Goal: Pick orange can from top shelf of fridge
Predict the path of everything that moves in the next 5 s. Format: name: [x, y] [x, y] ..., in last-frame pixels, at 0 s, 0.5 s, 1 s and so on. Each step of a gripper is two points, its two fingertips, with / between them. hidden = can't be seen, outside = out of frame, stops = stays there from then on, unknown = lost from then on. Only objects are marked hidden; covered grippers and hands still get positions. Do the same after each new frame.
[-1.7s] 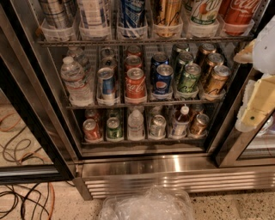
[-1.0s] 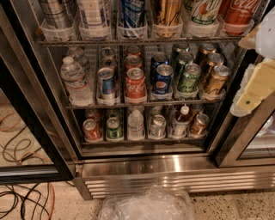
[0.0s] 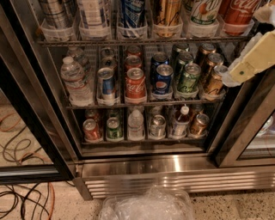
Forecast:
gripper: [226, 81]/[255, 15] [186, 86]/[220, 20] [163, 88]/[200, 23] [148, 86]/[188, 25] [133, 79]/[174, 27] [130, 70]/[173, 27] [128, 60]/[171, 28] [123, 49]/[169, 27] [115, 37]/[163, 23] [107, 31]/[157, 21] [99, 33]/[151, 27]

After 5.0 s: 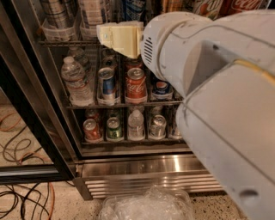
gripper: [99, 33]/[151, 27] [90, 32]/[144, 28] [88, 31]/[142, 28] [88, 31]/[142, 28] [81, 23]/[136, 21] [75, 17]/[131, 15] [79, 24]/[133, 21] [92, 44]/[145, 39] [95, 52]/[158, 47] [95, 57]/[167, 52] [92, 58]/[163, 49]

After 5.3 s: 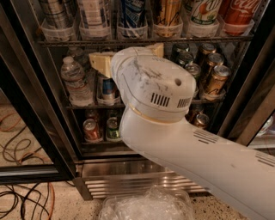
gripper: [91, 58]/[161, 46] [100, 50]/[167, 38] [108, 41]/[172, 30] [117, 34]/[178, 24] [125, 30]/[186, 24] [138, 27]/[181, 25] [144, 22]/[178, 22] [142, 16]/[174, 17] [145, 13]/[169, 14] [146, 11]/[164, 12] [144, 9]/[161, 9]

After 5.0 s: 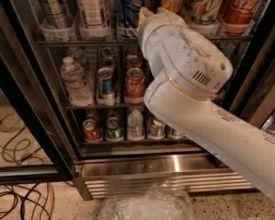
blue can: [131, 16] [130, 16] [129, 16] [128, 15] [126, 14] stops
gripper: [144, 9]/[161, 9] [146, 11]/[159, 11] [145, 10]/[160, 11] [142, 9]/[162, 10] [134, 10]/[163, 12] [133, 12]/[163, 14] [142, 17]/[160, 18] [149, 15]/[164, 15] [148, 11]/[172, 11] [148, 7]/[179, 7] [149, 6]/[183, 6]

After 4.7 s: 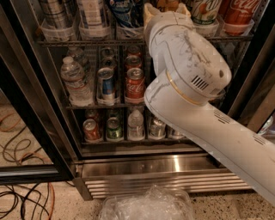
orange can: [168, 13] [168, 13] [169, 12] [168, 9] [168, 9] [168, 4] [167, 4] [165, 9] [164, 17] [163, 24] [168, 30]
gripper: [148, 6]/[182, 6] [150, 6]/[183, 6] [152, 6]/[184, 6] [149, 1]/[184, 1] [149, 0]/[184, 0] [150, 0]/[185, 0] [149, 1]/[184, 0] [146, 5]/[182, 2] [145, 12]/[182, 8] [143, 18]/[181, 14] [148, 28]/[186, 20]

